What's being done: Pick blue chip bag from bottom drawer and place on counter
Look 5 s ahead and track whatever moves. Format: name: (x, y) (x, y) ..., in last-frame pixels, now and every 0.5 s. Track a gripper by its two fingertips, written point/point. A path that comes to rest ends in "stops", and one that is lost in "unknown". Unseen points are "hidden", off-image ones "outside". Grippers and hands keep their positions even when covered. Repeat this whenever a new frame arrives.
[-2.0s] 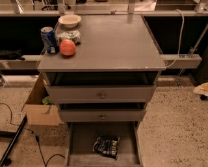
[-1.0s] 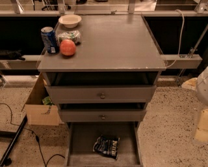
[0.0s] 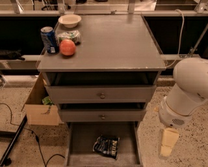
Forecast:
robot gripper with yellow fingers: (163, 158)/(154, 109) (157, 162)/(152, 116) (151, 166)/(150, 123) (149, 166)/(150, 120) (145, 164)/(146, 119) (133, 164)/(134, 123) (126, 166)/(126, 128) (121, 166)/(122, 132) (118, 166)/(121, 134) (117, 166)/(124, 133) (118, 165)/(126, 130)

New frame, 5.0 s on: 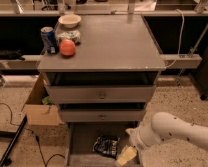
robot gripper with yellow fingers: (118, 165)/(126, 130) (115, 164)/(124, 132) (112, 163)/(123, 134) (110, 162)/(125, 135) (109, 161)/(128, 136) (109, 160)/(128, 137) (106, 158)/(125, 138) (101, 154)/(119, 137) (99, 153)/(116, 137) (96, 152)/(113, 138) (96, 152)/(112, 137)

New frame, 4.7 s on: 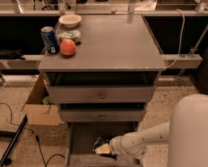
robot gripper with yellow fingers: (96, 152)/(112, 138) (96, 152)/(112, 137) (97, 152)/(112, 137) (97, 152)/(111, 137) (93, 153)/(109, 138) (91, 154)/(107, 138) (90, 154)/(107, 138) (91, 154)/(108, 138) (92, 151)/(108, 139) (94, 149)/(108, 140) (96, 148)/(106, 141)

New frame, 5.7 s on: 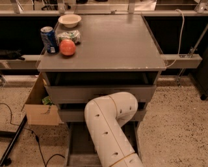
blue chip bag: hidden hidden hidden hidden hidden (123, 139) (130, 140) (134, 143) (137, 144) (140, 143) (143, 139)
robot gripper with yellow fingers: (98, 146)/(103, 143) (99, 146)/(103, 143) (99, 146)/(103, 143) (102, 146)/(106, 143) (107, 143)/(112, 140) (114, 138)/(120, 135) (121, 138)/(127, 135) (126, 141)/(132, 138) (129, 142)/(136, 138) (132, 140)/(139, 137) (135, 137)/(142, 134)

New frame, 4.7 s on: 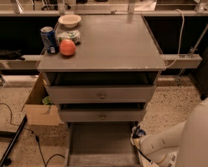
blue chip bag: (142, 142) (143, 138) (144, 136) (147, 135) (152, 133) (154, 133) (166, 130) (165, 130) (165, 130) (179, 128) (183, 123)
robot gripper with yellow fingers: (134, 139)/(141, 136) (135, 136)/(143, 133) (136, 135)/(143, 131) (138, 133)/(146, 130) (144, 132)/(151, 129) (147, 132)/(154, 128) (157, 129)/(165, 126) (156, 130)/(165, 126) (156, 131)/(165, 127) (168, 126)/(179, 122) (171, 122)/(182, 117)

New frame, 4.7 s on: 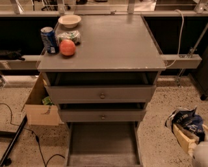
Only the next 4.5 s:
blue chip bag: (186, 127) (182, 121) (169, 102) (156, 86) (154, 85) (152, 80) (147, 68) (139, 54) (131, 46) (123, 43)
robot gripper with yellow fingers: (174, 125)/(185, 120) (170, 120)/(181, 116) (158, 104)/(168, 99) (146, 89)/(156, 84) (145, 88)/(155, 83) (142, 83)/(152, 79) (137, 72)/(147, 68) (131, 59)/(140, 54) (123, 51)/(131, 47) (116, 48)/(124, 44)

